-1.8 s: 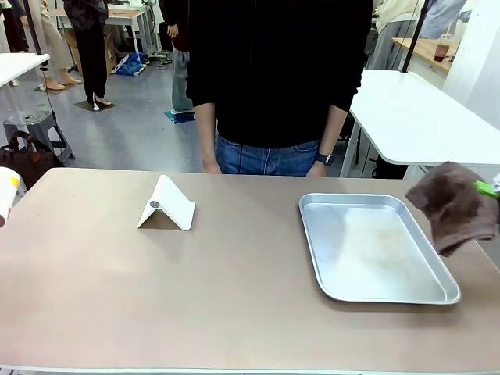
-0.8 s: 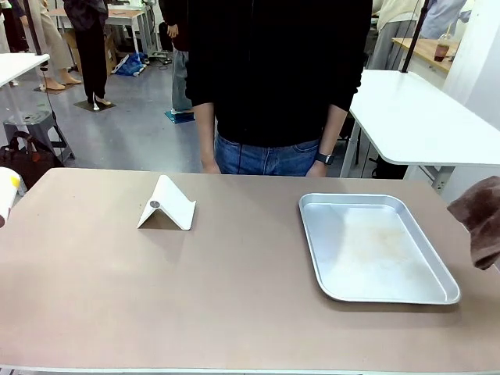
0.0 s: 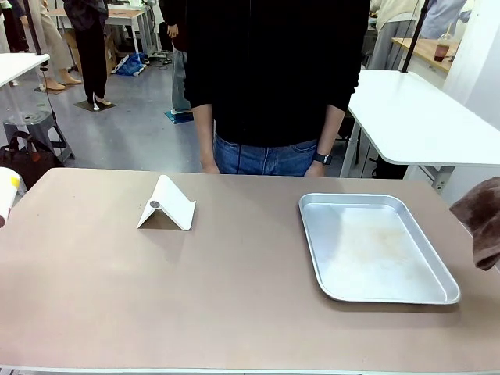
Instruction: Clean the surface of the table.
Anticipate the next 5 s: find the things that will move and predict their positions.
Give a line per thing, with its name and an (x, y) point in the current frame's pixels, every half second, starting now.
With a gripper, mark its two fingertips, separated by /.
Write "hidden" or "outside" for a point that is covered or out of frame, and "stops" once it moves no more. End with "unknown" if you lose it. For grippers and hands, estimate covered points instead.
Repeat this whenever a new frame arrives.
pink lint roller with black handle: (2, 194) (2, 194) (3, 192) (31, 180) (105, 170) (120, 167) (140, 168) (160, 182) (166, 187) stops
brown cloth: (483, 220) (483, 220) (482, 218) (423, 196) (348, 194) (332, 196) (306, 195) (265, 219) (256, 234) (258, 237) (259, 238)
robot's left gripper: outside outside outside outside (88, 158)/(86, 166) (96, 154)/(93, 162) (119, 155)/(116, 162) (148, 168)/(143, 173) (155, 177)/(149, 181) (160, 174)/(155, 179) (160, 175)/(154, 180)
robot's right gripper: outside outside outside (430, 179)/(433, 176) (345, 175)/(347, 173) (337, 182)/(338, 179) (314, 180)/(314, 177) (260, 208)/(260, 206) (255, 222)/(254, 220) (256, 225)/(255, 223) (257, 226)/(256, 224)

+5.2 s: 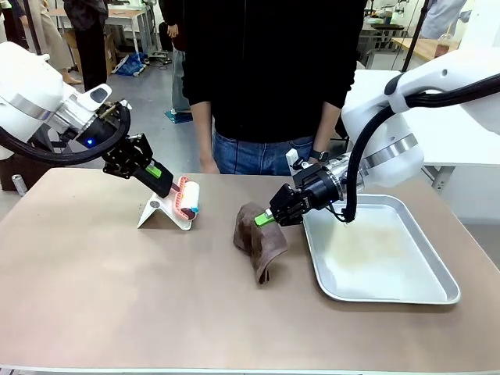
brown cloth: (259, 238) (261, 237) (262, 239) (261, 242) (261, 244) (265, 243) (271, 240) stops
robot's left gripper: (160, 177)/(154, 181) (162, 179)/(156, 183) (163, 181)/(157, 185) (163, 181)/(157, 185) (165, 179)/(154, 186) (166, 177)/(150, 187) (164, 161)/(139, 178) (159, 149)/(133, 167) (138, 135)/(114, 156) (90, 144)/(76, 174) (5, 159)/(17, 197)
robot's right gripper: (258, 226)/(257, 224) (259, 225)/(258, 223) (260, 225)/(259, 224) (263, 230)/(262, 229) (269, 234)/(260, 225) (276, 233)/(260, 218) (281, 217)/(263, 204) (287, 210)/(265, 207) (299, 198)/(280, 186) (333, 206)/(334, 178) (408, 200)/(442, 160)

